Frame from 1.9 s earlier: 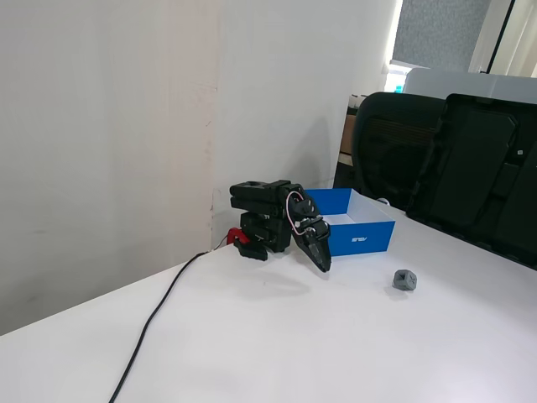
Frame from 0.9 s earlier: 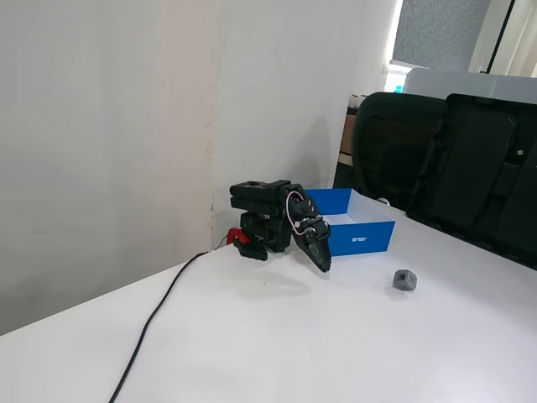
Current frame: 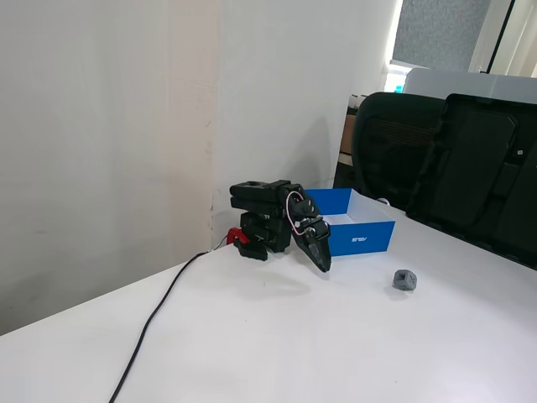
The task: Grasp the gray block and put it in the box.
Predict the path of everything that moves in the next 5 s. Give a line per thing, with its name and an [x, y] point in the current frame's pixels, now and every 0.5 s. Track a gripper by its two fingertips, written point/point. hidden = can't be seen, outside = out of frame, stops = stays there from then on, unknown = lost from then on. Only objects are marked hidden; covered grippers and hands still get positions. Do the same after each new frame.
black robot gripper: [324, 272]/[328, 270] [325, 271]/[329, 269] [326, 270]/[331, 269] [336, 262]/[344, 259] [345, 254]/[358, 250] [352, 242]/[366, 237] [351, 241]/[366, 237] [352, 246]/[370, 245] [357, 251]/[378, 251] [364, 257]/[388, 259] [371, 263]/[399, 266]

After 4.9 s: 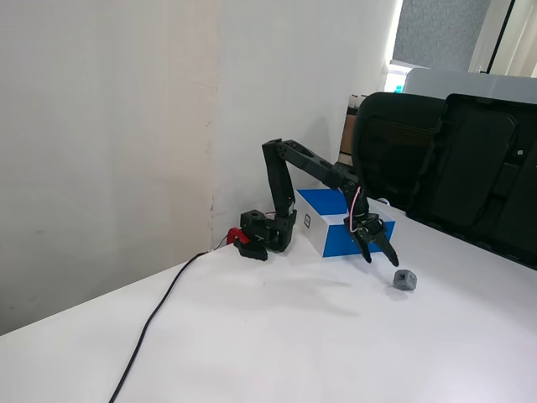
gray block: [404, 280] [404, 280] [404, 280] [404, 279] [401, 278] [397, 277] [395, 266] [393, 246] [391, 227] [383, 205] [368, 189]
black robot gripper: [369, 262]/[397, 265] [376, 266]/[407, 270] [382, 270]/[415, 274] [382, 273]/[415, 279] [385, 276]/[412, 282] [388, 279]/[408, 285] [388, 268]/[405, 275] [385, 249]/[403, 255] [383, 230]/[401, 236] [377, 211]/[394, 212] [361, 195]/[378, 195]

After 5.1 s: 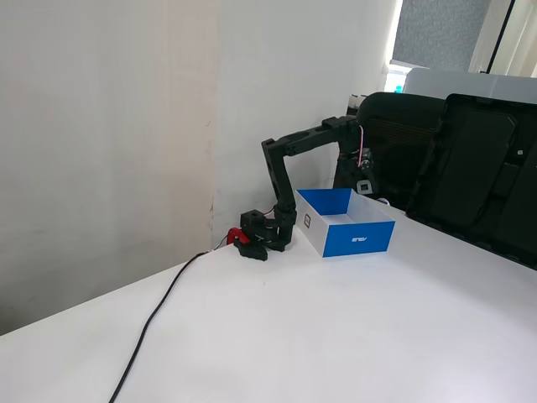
gray block: [364, 186] [352, 201] [340, 215] hidden hidden hidden hidden hidden hidden hidden hidden
black robot gripper: [357, 192]/[374, 192] [345, 206]/[362, 206] [333, 219]/[349, 220] [334, 221]/[354, 220] [337, 219]/[363, 216] [352, 211]/[357, 210] [368, 215]/[373, 214] [378, 229]/[383, 228] [373, 240]/[378, 239] [368, 251]/[373, 250] [359, 259]/[363, 257]

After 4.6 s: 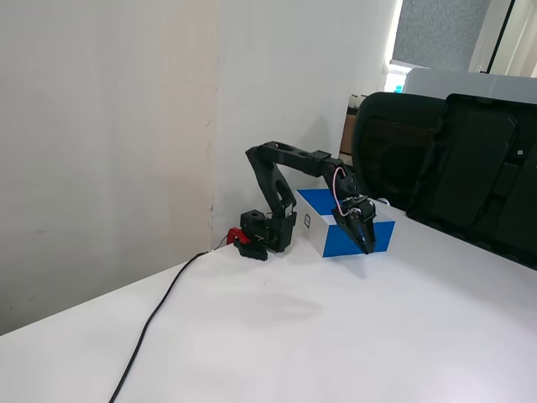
black robot gripper: [367, 254]/[372, 252] [357, 261]/[361, 259] [347, 268]/[351, 265] [342, 270]/[346, 267] [345, 264]/[349, 261] [343, 264]/[349, 260] [341, 265]/[346, 261] stops

